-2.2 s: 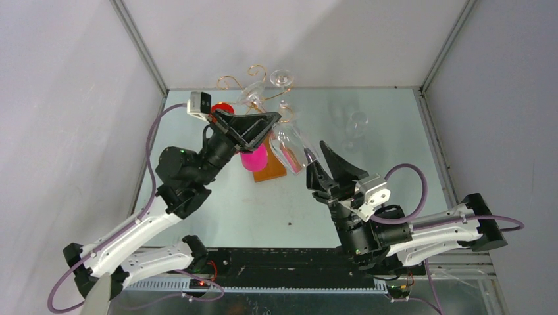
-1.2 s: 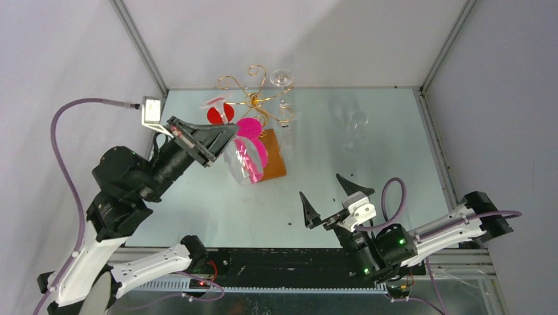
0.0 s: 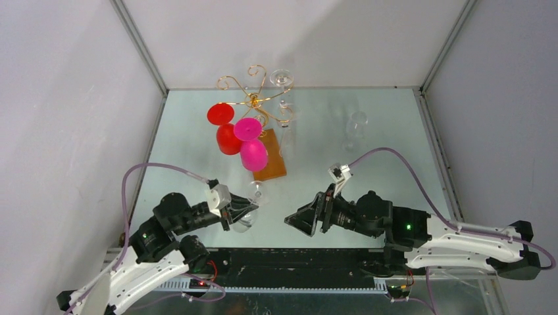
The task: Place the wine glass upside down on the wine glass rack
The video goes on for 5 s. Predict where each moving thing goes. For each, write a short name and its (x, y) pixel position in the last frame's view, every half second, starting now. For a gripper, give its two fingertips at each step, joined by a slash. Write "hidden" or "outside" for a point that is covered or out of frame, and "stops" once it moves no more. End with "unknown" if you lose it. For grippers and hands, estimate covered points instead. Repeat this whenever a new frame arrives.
clear wine glass: (248, 207) (254, 211) (255, 211) (262, 215) (278, 212) (290, 212) (290, 212) (287, 212) (283, 212) stops
robot's left gripper: (258, 203)/(258, 204) (263, 209)/(263, 210) (263, 212)/(264, 213) (262, 205)/(264, 223) (257, 196)/(262, 230) (251, 194)/(263, 210) (264, 206)/(272, 208) (275, 211)/(276, 212) stops
robot's right gripper: (285, 218)/(297, 210) (274, 215)/(279, 212) (266, 210)/(268, 210) (267, 213)/(267, 213) (285, 211)/(285, 211) (294, 211)/(294, 211) (295, 210)/(295, 210) (295, 209)/(295, 209) (288, 210)/(288, 210) (288, 210)/(288, 210) (281, 208)/(295, 210)

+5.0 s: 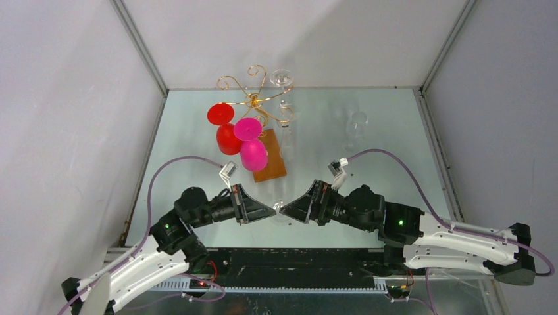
clear wine glass: (280, 212) (263, 203) (235, 197) (213, 186) (200, 164) (192, 139) (193, 115) (201, 105) (208, 101) (216, 100) (223, 98)
robot's left gripper: (276, 211)/(276, 211) (261, 201)/(261, 201) (232, 194)/(232, 194) (211, 182)/(211, 182) (206, 166)/(206, 166) (193, 138)/(193, 138) (189, 110)/(189, 110) (200, 98)/(200, 98) (207, 94)/(207, 94) (213, 95)/(213, 95) (220, 94)/(220, 94)
robot's right gripper: (281, 209)/(295, 210) (283, 208)/(298, 210) (286, 207)/(301, 210) (289, 204)/(303, 209) (289, 203)/(304, 208) (290, 206)/(305, 211) (291, 208)/(307, 213) (294, 210)/(310, 215) stops

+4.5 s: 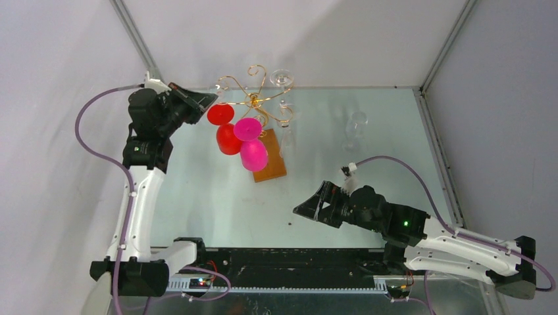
clear wine glass: (216, 100) (224, 97) (228, 96) (231, 93) (232, 87) (232, 85) (229, 88) (224, 91) (223, 93) stops
robot's left gripper: (215, 95)/(215, 95) (221, 94)/(221, 94) (226, 90)/(226, 90) (228, 82)/(228, 82) (229, 73)/(229, 73) (231, 71)/(231, 71) (224, 72)/(224, 72) (218, 77)/(218, 77) (216, 80)/(216, 80) (218, 84)/(218, 84) (218, 86)/(219, 84)

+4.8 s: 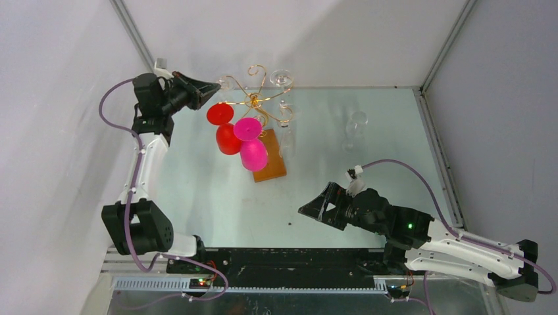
robot's left gripper: (218, 85)/(218, 85) (216, 86)/(217, 82) (207, 95)/(210, 84) (193, 119)/(199, 101) (189, 148)/(204, 134) (189, 166)/(209, 157) (197, 167)/(219, 164) (195, 172)/(219, 169) (187, 172)/(211, 167) (182, 175)/(207, 169) (182, 175)/(207, 169)
robot's right gripper: (300, 209)/(316, 216) (300, 209)/(315, 217) (300, 210)/(315, 217) (300, 210)/(316, 217) (300, 210)/(316, 217) (303, 209)/(319, 216) (309, 205)/(326, 212) (323, 191)/(340, 199) (335, 172)/(357, 179) (350, 151)/(372, 159) (355, 117)/(379, 125)

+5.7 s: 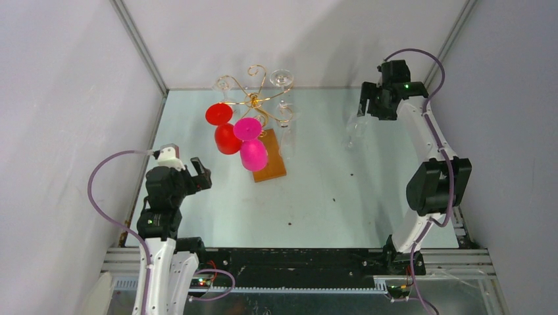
clear wine glass: (356, 128) (356, 128) (355, 127) (353, 130) (354, 131) (361, 132) (369, 133) (372, 136) (372, 142) (370, 146) (373, 146)
robot's left gripper: (184, 177)/(208, 171) (184, 177)/(209, 171) (184, 177)/(209, 171) (186, 176)/(210, 171) (186, 176)/(211, 171) (187, 176)/(211, 171) (188, 177)/(213, 173) (183, 178)/(208, 172) (182, 177)/(206, 168) (203, 186)/(220, 175) (219, 192)/(231, 182)
robot's right gripper: (360, 115)/(380, 118) (365, 117)/(375, 118) (366, 119)/(370, 119) (367, 122)/(369, 122) (367, 123)/(369, 123) (371, 122)/(373, 121) (382, 128)/(384, 128) (394, 131)/(396, 131) (392, 142)/(394, 142) (390, 146)/(392, 146) (392, 147)/(394, 147)

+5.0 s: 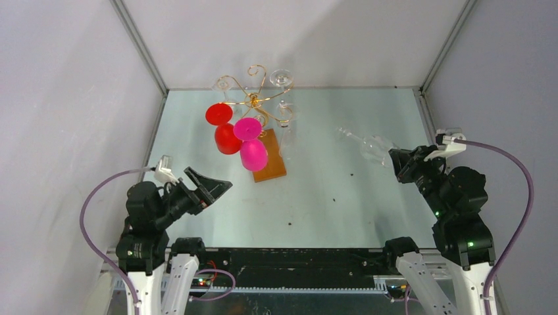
clear wine glass: (372, 147) (376, 139) (363, 138) (354, 128) (341, 132) (336, 142) (338, 139) (324, 136) stops
robot's left gripper: (217, 192)/(230, 182) (224, 187)/(233, 178) (229, 169)/(236, 161) (261, 170)/(270, 164) (270, 163)/(279, 157) (284, 159)/(291, 152) (300, 141)/(302, 135) (309, 126)/(306, 119) (317, 116)/(313, 109) (310, 108)/(306, 104) (309, 107)/(309, 107)
robot's right gripper: (392, 148)/(394, 148) (397, 140)/(399, 139) (378, 137)/(380, 136) (369, 132)/(371, 131) (356, 139)/(359, 138) (359, 145)/(361, 144) (358, 144)/(360, 143) (345, 137)/(348, 136) stops

